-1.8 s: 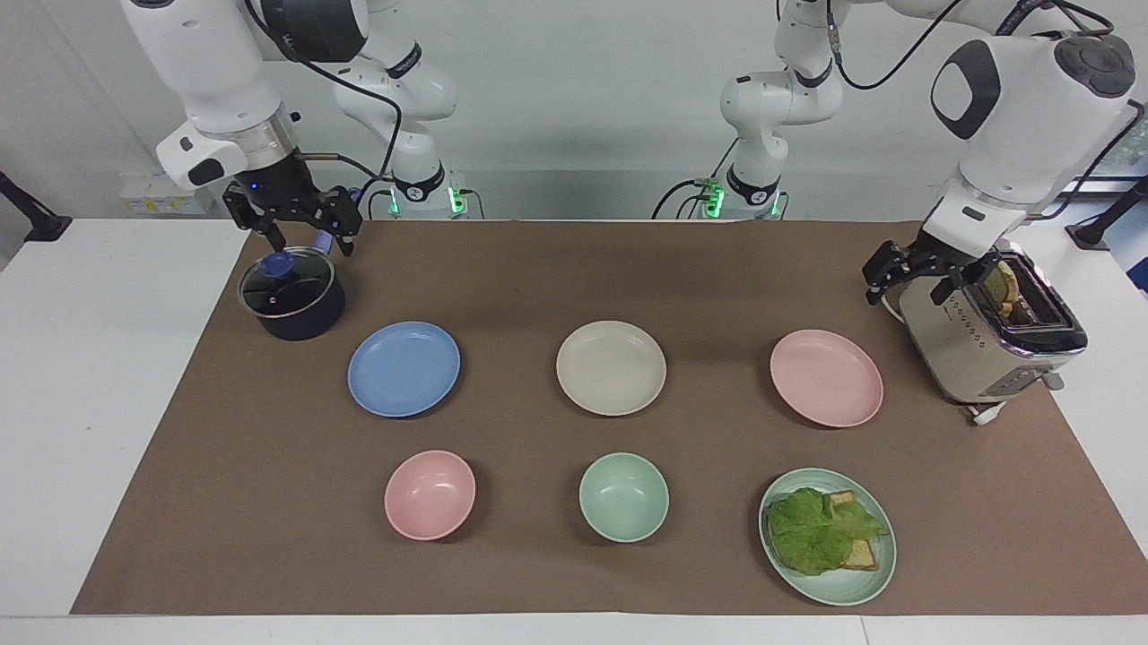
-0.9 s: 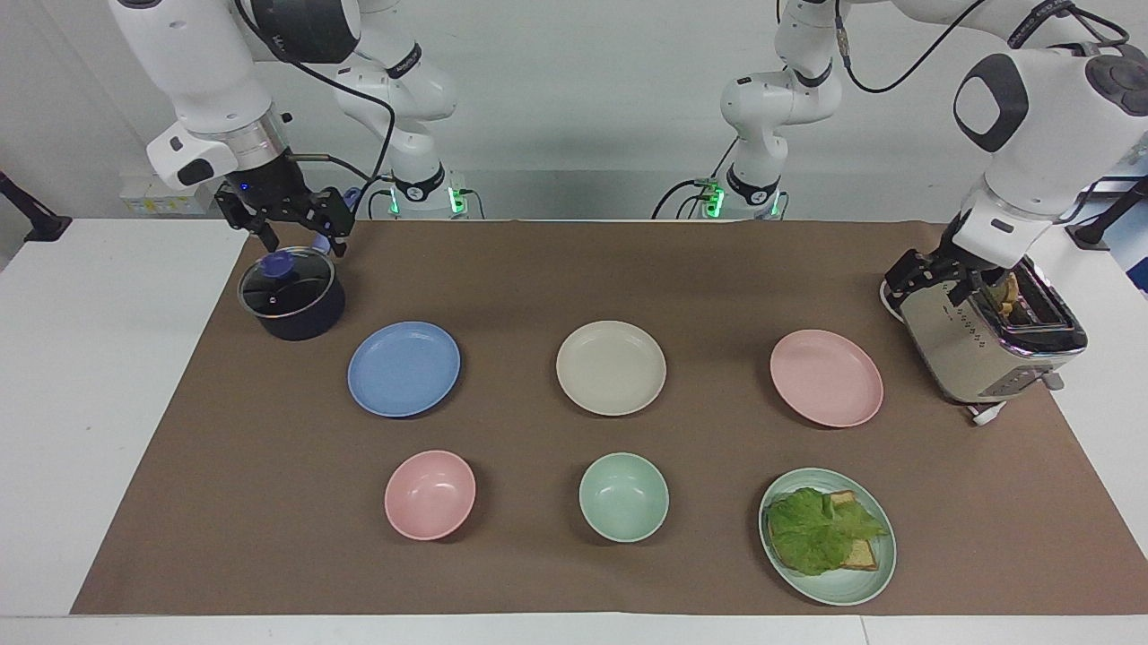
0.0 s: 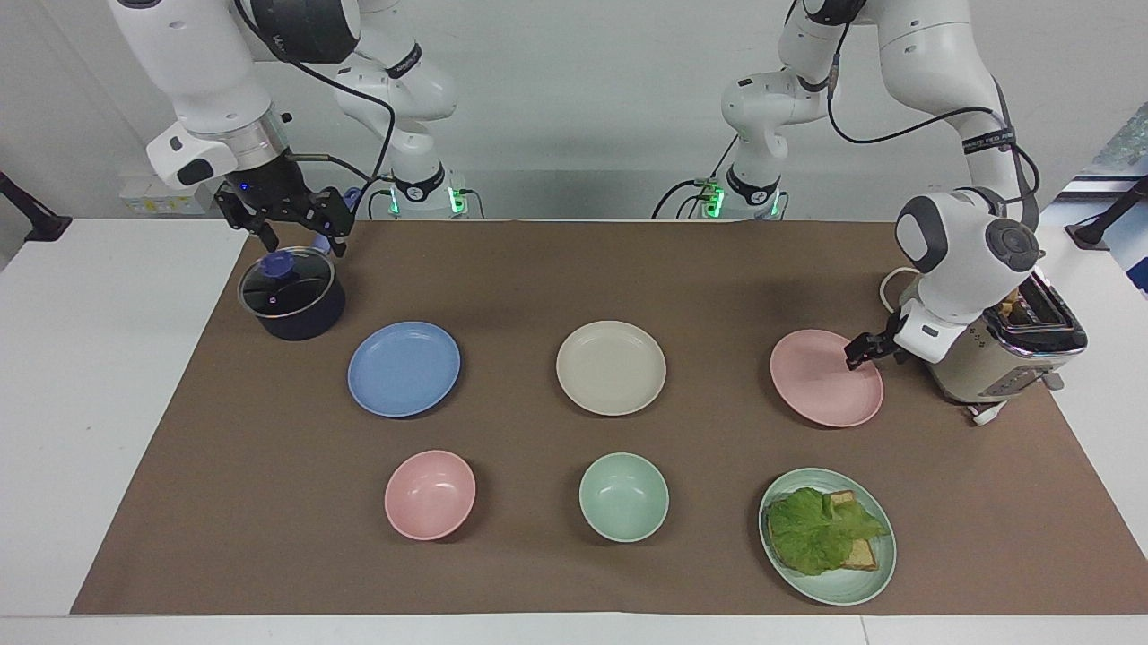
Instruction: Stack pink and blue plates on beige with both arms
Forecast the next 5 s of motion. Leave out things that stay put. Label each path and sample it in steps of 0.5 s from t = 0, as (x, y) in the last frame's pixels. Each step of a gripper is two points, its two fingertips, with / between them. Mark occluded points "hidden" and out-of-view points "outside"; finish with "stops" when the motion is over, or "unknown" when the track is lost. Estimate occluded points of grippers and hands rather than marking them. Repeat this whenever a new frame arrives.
pink plate: (827, 378) (827, 378) (820, 367) (811, 356) (777, 353) (740, 349) (674, 346) (618, 350) (612, 360) stops
robot's left gripper: (854, 366)/(899, 359) (844, 355)/(886, 347) (852, 351)/(865, 349) (861, 343)/(863, 342) (863, 332)/(865, 331) (787, 332)/(790, 331) (727, 328)/(729, 328) (667, 335)/(670, 334) (657, 338)/(672, 336) (669, 348)/(713, 342) (762, 362)/(810, 360)
robot's right gripper: (276, 247)/(339, 251) (276, 247)/(339, 251) (276, 247)/(338, 251) (275, 247)/(338, 251) (275, 247)/(337, 252) (274, 248)/(337, 252) (274, 249)/(337, 254) (274, 249)/(337, 254) (272, 251)/(336, 256) (274, 270)/(336, 274) (297, 333)/(351, 331)

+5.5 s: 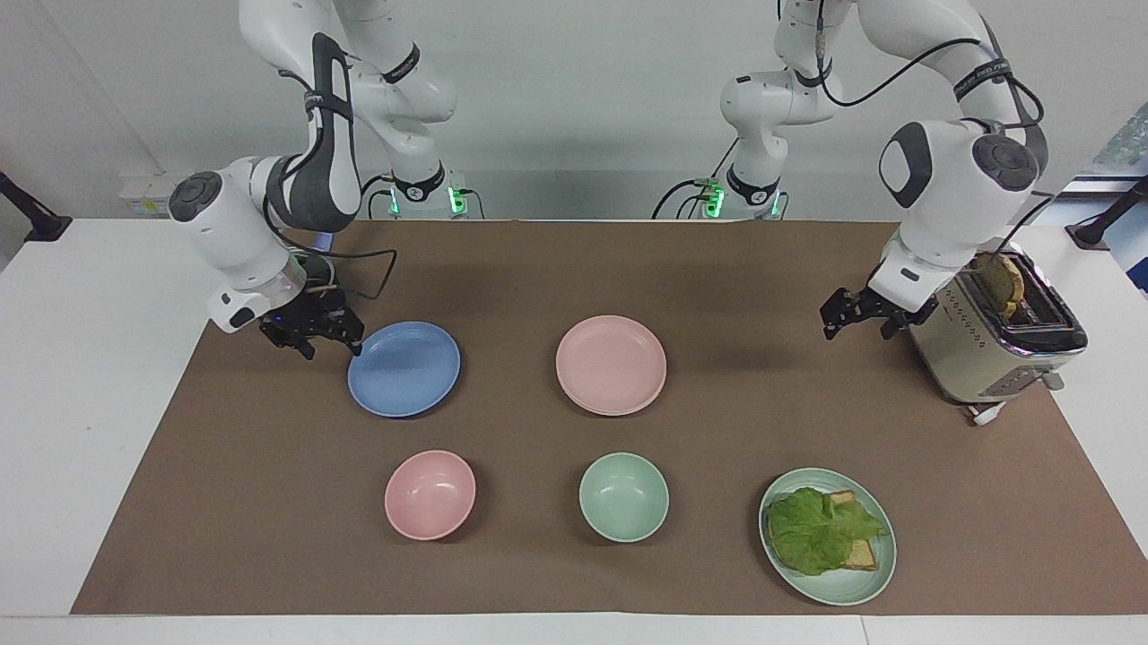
blue plate: (404, 369) (404, 369) (405, 370) (429, 362) (509, 347) (593, 345) (610, 356) stops
robot's left gripper: (836, 332)/(889, 330) (883, 293)/(944, 291) (892, 283)/(955, 280) stops
robot's right gripper: (313, 356)/(356, 353) (335, 366)/(366, 364) (350, 369)/(360, 368) (361, 362)/(363, 362) (462, 340)/(464, 340) (543, 339)/(545, 339) (555, 352)/(557, 352) (553, 360)/(555, 359) (550, 360)/(559, 360) (529, 356)/(569, 354) (421, 328)/(474, 328)

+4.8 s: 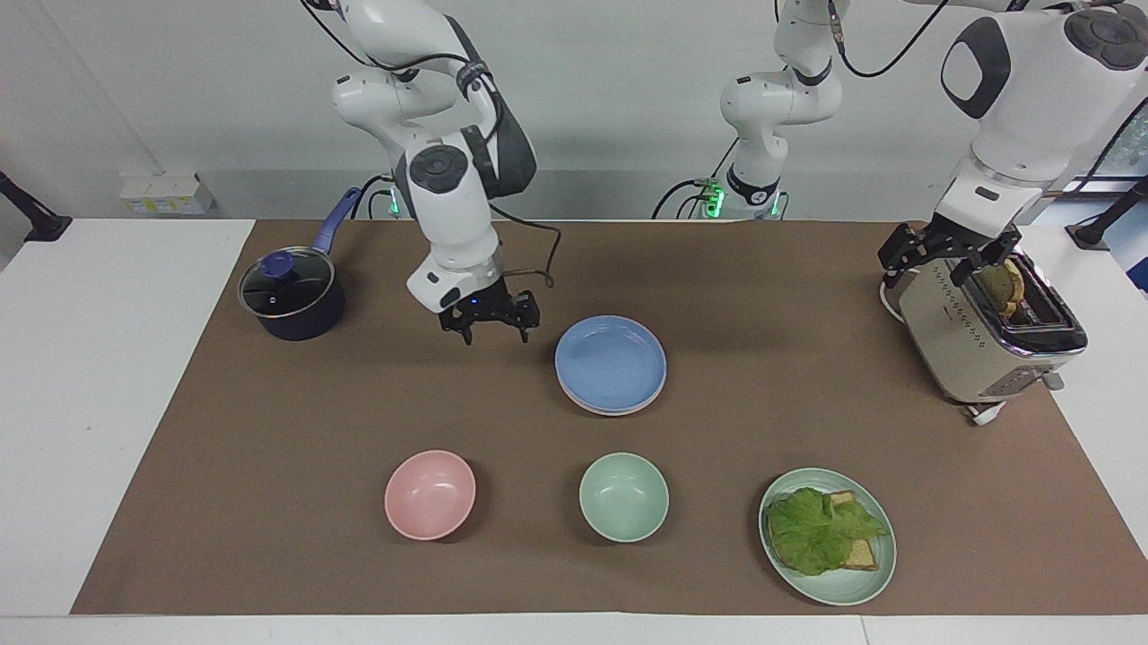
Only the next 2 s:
robot's right gripper: (467, 340)/(519, 338) (355, 314)/(411, 316) (278, 263)/(339, 269) (262, 231)/(325, 238) (267, 232)/(331, 239)

